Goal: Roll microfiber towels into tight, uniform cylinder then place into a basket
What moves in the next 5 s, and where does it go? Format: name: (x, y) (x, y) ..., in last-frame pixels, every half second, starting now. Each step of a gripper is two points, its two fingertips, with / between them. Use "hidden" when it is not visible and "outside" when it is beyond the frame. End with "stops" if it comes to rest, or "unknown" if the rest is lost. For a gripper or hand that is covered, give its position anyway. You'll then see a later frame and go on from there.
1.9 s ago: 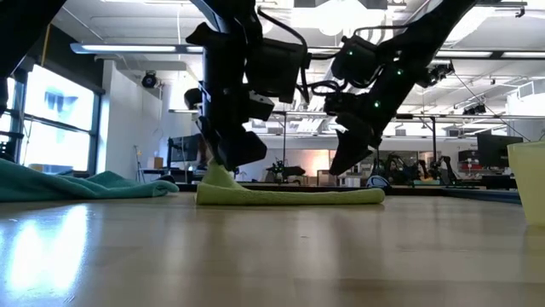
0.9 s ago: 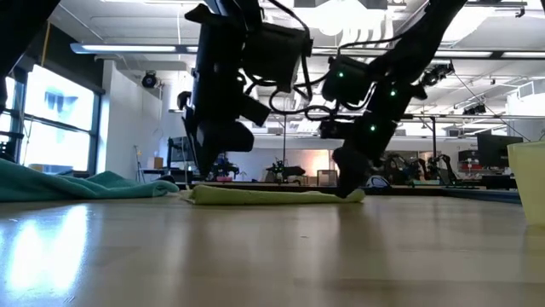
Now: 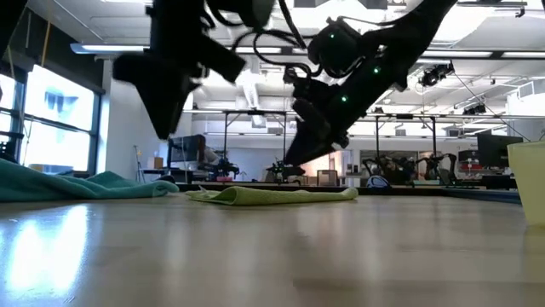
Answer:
lime green microfiber towel: (271, 196) (271, 196) (317, 199) (321, 199) (325, 199) (325, 200) (335, 202) (337, 203) stops
robot's left gripper: (171, 132)/(165, 137) (173, 82)/(170, 84) (191, 66)/(193, 70) (238, 92)/(237, 93) (287, 150)/(293, 151) (287, 204)/(294, 207) (290, 214)/(301, 212) (294, 170)/(297, 172) (281, 180)/(269, 187) (279, 203)/(266, 214) (286, 214)/(281, 222)
robot's right gripper: (286, 162)/(294, 164) (267, 192)/(274, 193) (344, 205)/(342, 202) (380, 142)/(374, 144) (366, 159)/(372, 157) (362, 190)/(371, 188) (330, 198)/(336, 197) (371, 180)/(366, 180) (403, 194)/(382, 191) (411, 197)/(384, 190) (410, 221)/(384, 212)

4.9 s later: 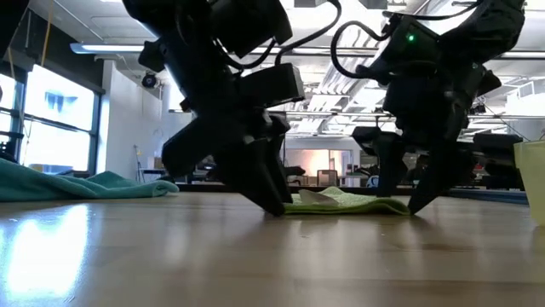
lime green microfiber towel: (340, 203) (340, 203) (338, 198) (335, 196) (331, 198) (329, 199) stops
robot's left gripper: (287, 213)/(280, 222) (284, 218)/(284, 220) (298, 212)/(299, 212) (300, 191)/(300, 190) (284, 199)/(284, 199) (285, 196)/(285, 196) (285, 196)/(285, 196) (283, 192)/(287, 192) (297, 166)/(303, 167) (294, 198)/(298, 204) (284, 219)/(288, 222)
robot's right gripper: (410, 220)/(383, 211) (403, 219)/(398, 218) (403, 187)/(402, 188) (401, 189)/(401, 189) (385, 198)/(383, 199) (387, 162)/(379, 168) (369, 182)/(363, 183) (384, 202)/(378, 201) (385, 203)/(379, 202) (385, 203)/(379, 202) (379, 177)/(371, 177)

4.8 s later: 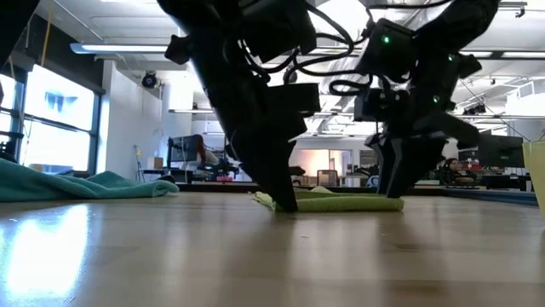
lime green microfiber towel: (329, 202) (327, 202) (326, 201) (328, 201) (332, 200) (336, 200) (363, 197) (364, 195) (368, 194) (376, 202) (357, 200)
robot's left gripper: (284, 217)/(288, 221) (285, 219)/(289, 223) (286, 218)/(291, 222) (287, 219)/(293, 220) (288, 197)/(289, 197) (285, 180)/(286, 180) (275, 197)/(277, 196) (323, 148)/(325, 147) (337, 164)/(342, 166) (332, 212)/(337, 214) (294, 222)/(301, 223)
robot's right gripper: (387, 199)/(380, 197) (383, 163)/(372, 162) (387, 201)/(375, 197) (389, 221)/(380, 218) (415, 219)/(414, 219) (412, 189)/(412, 189) (413, 192)/(413, 192) (409, 185)/(409, 185) (411, 207)/(411, 208) (417, 207)/(416, 208) (415, 163)/(396, 169)

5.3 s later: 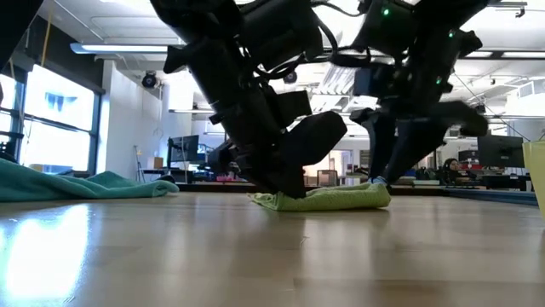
lime green microfiber towel: (324, 199) (323, 200) (320, 199) (318, 198) (318, 198) (327, 200) (355, 197) (360, 190) (353, 193) (344, 198) (334, 202)
robot's left gripper: (287, 219)/(294, 220) (288, 219)/(295, 221) (291, 193)/(296, 194) (298, 184)/(303, 189) (299, 188)/(301, 200) (287, 219)/(292, 223) (317, 192)/(318, 191) (321, 182)/(322, 181) (290, 210)/(291, 210) (306, 192)/(307, 191) (281, 216)/(282, 216)
robot's right gripper: (386, 181)/(371, 177) (391, 208)/(370, 200) (389, 215)/(380, 212) (385, 214)/(384, 214) (386, 214)/(385, 214) (394, 214)/(393, 214) (425, 193)/(423, 194) (432, 191)/(430, 192) (407, 211)/(406, 211) (424, 176)/(423, 177) (397, 215)/(396, 216)

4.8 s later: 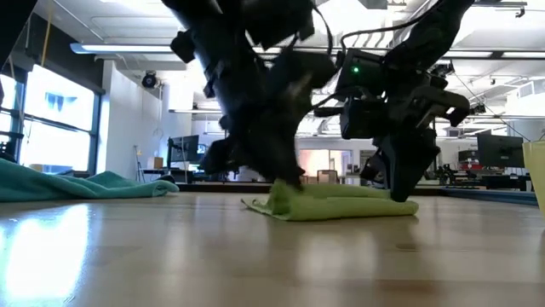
yellow plastic basket: (539, 177) (539, 177) (539, 177) (539, 177) (523, 180) (517, 182) (519, 182) (515, 182) (525, 180) (534, 179) (532, 179)
robot's left gripper: (296, 197)/(297, 196) (279, 222)/(280, 222) (281, 223)/(282, 222) (282, 222)/(283, 222) (285, 221)/(286, 221) (287, 221)/(288, 221) (276, 223)/(277, 223) (268, 224)/(269, 224) (272, 214)/(273, 214) stops
robot's right gripper: (399, 207)/(398, 208) (403, 193)/(395, 197) (389, 176)/(369, 172) (410, 158)/(393, 151) (397, 186)/(373, 176) (414, 197)/(387, 188) (379, 133)/(356, 130) (388, 202)/(362, 190) (441, 214)/(412, 209) (399, 136)/(377, 135) (401, 175)/(370, 168)

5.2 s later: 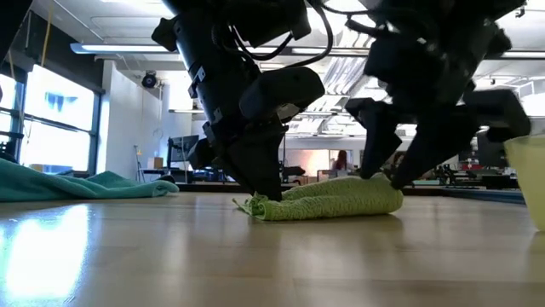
lime green microfiber towel: (327, 200) (327, 203) (328, 199) (304, 197) (300, 201) (293, 199) (284, 188) (292, 189) (309, 194) (325, 198) (325, 201)
robot's left gripper: (270, 215)/(270, 214) (269, 214)/(270, 214) (267, 215)/(268, 215) (248, 217)/(248, 217) (247, 217)/(248, 217) (248, 206)/(249, 206) (246, 155)/(247, 155) (237, 150)/(239, 152) (283, 138)/(283, 142) (276, 201)/(275, 216) (266, 229)/(266, 230)
robot's right gripper: (390, 188)/(362, 179) (414, 193)/(385, 188) (535, 199)/(485, 203) (410, 176)/(378, 167) (367, 197)/(344, 181) (363, 224)/(344, 210) (359, 224)/(358, 223) (365, 224)/(364, 224) (390, 208)/(390, 208) stops

